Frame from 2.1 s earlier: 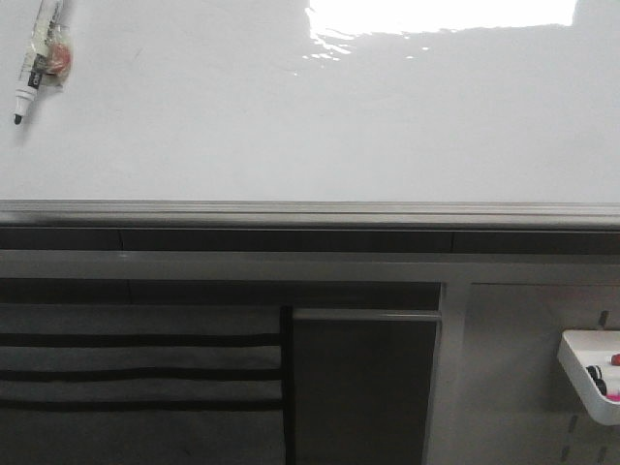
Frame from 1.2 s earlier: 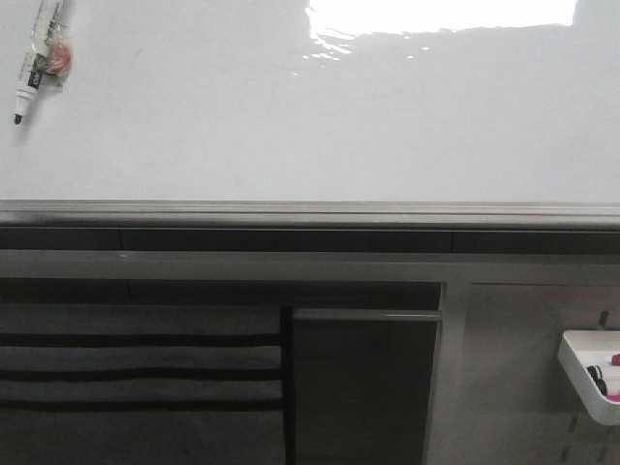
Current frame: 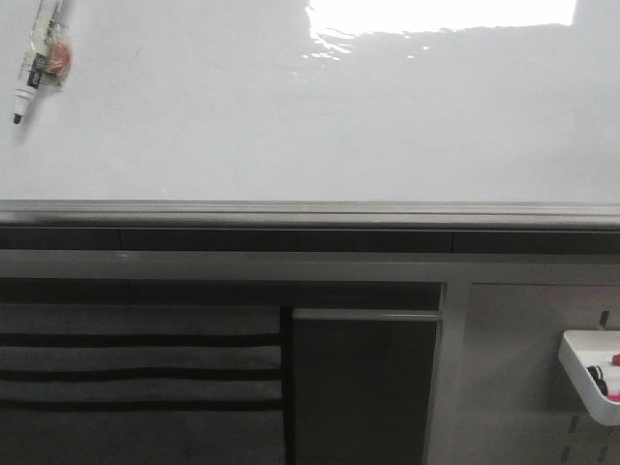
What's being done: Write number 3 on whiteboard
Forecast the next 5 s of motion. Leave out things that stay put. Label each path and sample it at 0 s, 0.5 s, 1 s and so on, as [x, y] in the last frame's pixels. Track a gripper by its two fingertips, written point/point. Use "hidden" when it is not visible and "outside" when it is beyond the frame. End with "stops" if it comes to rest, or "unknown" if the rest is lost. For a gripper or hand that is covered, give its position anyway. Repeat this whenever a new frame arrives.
white marker with taped red magnet: [43, 54] [43, 54] [43, 54] [43, 54] [43, 54] [43, 54] [43, 54] [44, 54] [54, 55] [124, 63] [271, 67]
left gripper: outside outside outside outside outside [4, 78]/[0, 66] [62, 96]/[21, 85] [65, 94]/[28, 85] [56, 97]/[38, 86] [88, 125]/[74, 107] [206, 159]/[189, 130]

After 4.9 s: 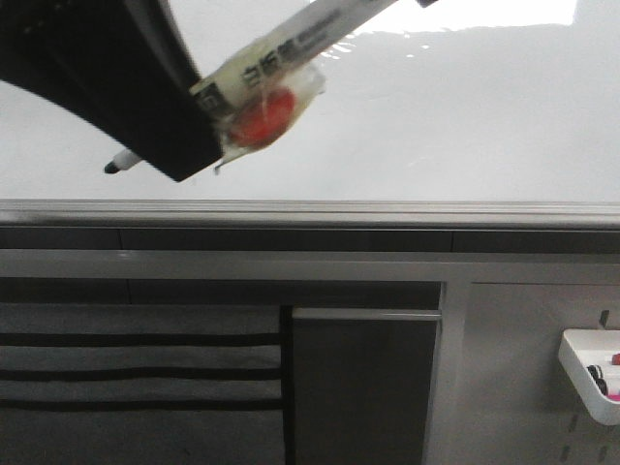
white marker with taped red magnet: [267, 74] [287, 39] [286, 38] [288, 38] [366, 12] [378, 7] [390, 3] [396, 8] [403, 44] [409, 79] [434, 136]
left gripper: [201, 167]/[184, 138] [232, 124]/[213, 97] [232, 124]/[212, 97] [233, 125]/[213, 97] [176, 1]/[131, 0] outside outside outside outside [0, 72]/[0, 68] outside
right gripper: [415, 0]/[432, 0] [300, 29]/[334, 19] [318, 41]/[339, 24] [325, 43]/[341, 25] [399, 17]/[415, 10] outside outside outside outside [403, 79]/[428, 84] [430, 137]/[458, 139]

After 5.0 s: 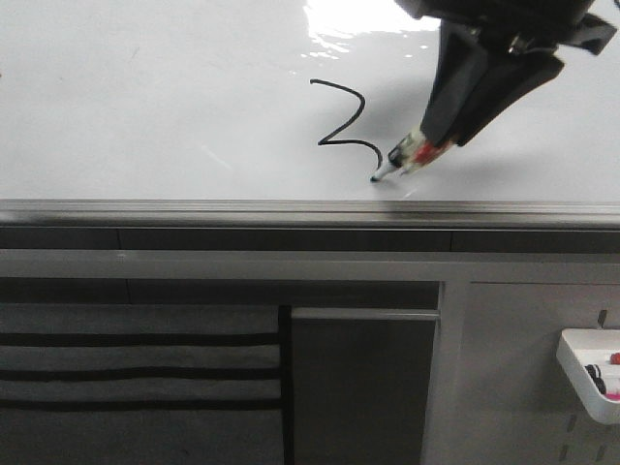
white marker with taped red magnet: [434, 136] [322, 76] [352, 34] [369, 20] [368, 20] [366, 18] [282, 30] [144, 50] [93, 63] [100, 72] [99, 73]
left gripper: outside outside outside [228, 75]/[204, 32] [280, 97]/[255, 65] [300, 104]/[275, 76] [234, 107]/[211, 87] [128, 114]/[105, 105] [90, 116]/[61, 112] [97, 114]/[59, 112] [106, 120]/[60, 125]
right gripper: [430, 137]/[458, 139] [318, 78]/[344, 81] [369, 41]/[388, 35] [397, 27]/[415, 17] [397, 26]/[415, 17] [397, 26]/[416, 15] outside outside outside outside outside

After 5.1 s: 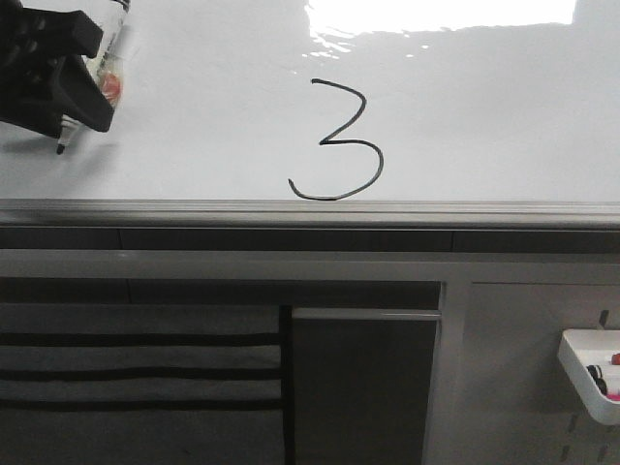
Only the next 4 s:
left gripper: [108, 121]/[60, 128] [72, 70]/[25, 72] outside outside outside outside outside outside outside

